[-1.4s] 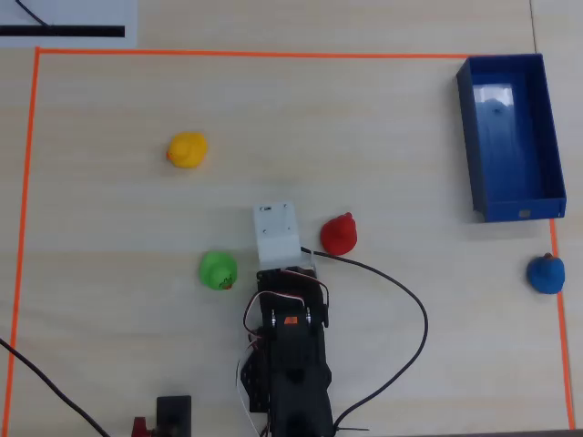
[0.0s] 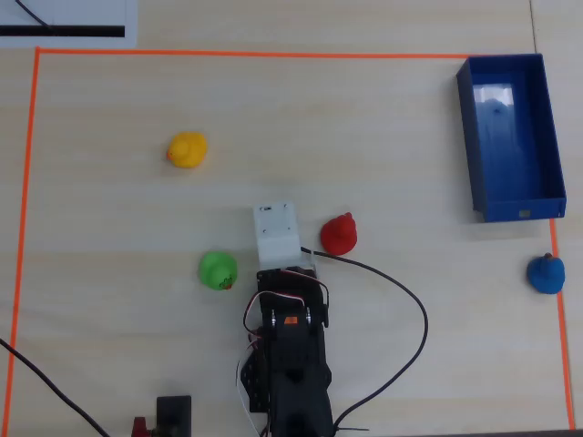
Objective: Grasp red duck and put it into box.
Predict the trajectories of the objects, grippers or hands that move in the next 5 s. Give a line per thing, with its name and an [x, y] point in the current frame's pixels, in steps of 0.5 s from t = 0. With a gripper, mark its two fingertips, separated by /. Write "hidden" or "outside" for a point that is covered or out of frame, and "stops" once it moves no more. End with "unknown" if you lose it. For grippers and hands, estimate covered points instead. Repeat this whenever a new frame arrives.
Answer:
gripper: [286, 272]/[285, 272] [286, 272]/[285, 272] [286, 272]/[285, 272] [286, 272]/[285, 272] [286, 272]/[281, 272] [286, 264]/[286, 264] [312, 220]/[311, 220] [358, 188]/[323, 179] [367, 226]/[332, 216] [366, 231]/[350, 226] [370, 231]/[364, 229]

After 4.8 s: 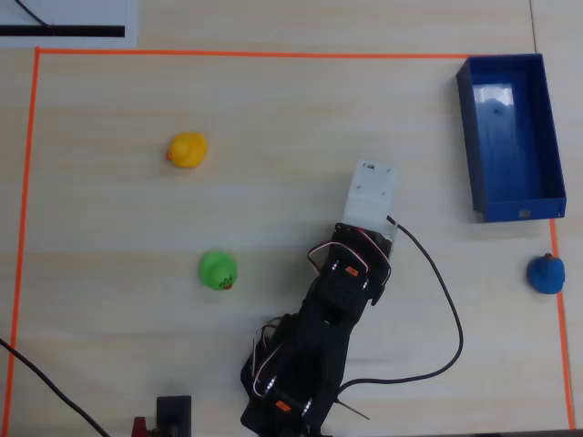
red rubber duck: hidden hidden [424, 148] [458, 145] [493, 143] [520, 141] stops
gripper: [369, 230]/[363, 229] [381, 205]/[375, 203] [454, 135]/[448, 131] [545, 131]/[540, 126] [550, 141]/[546, 136] [563, 134]/[548, 110] [544, 131]/[540, 107] [353, 141]/[353, 141] [295, 259]/[295, 259] [286, 271]/[286, 271] [286, 268]/[285, 268]

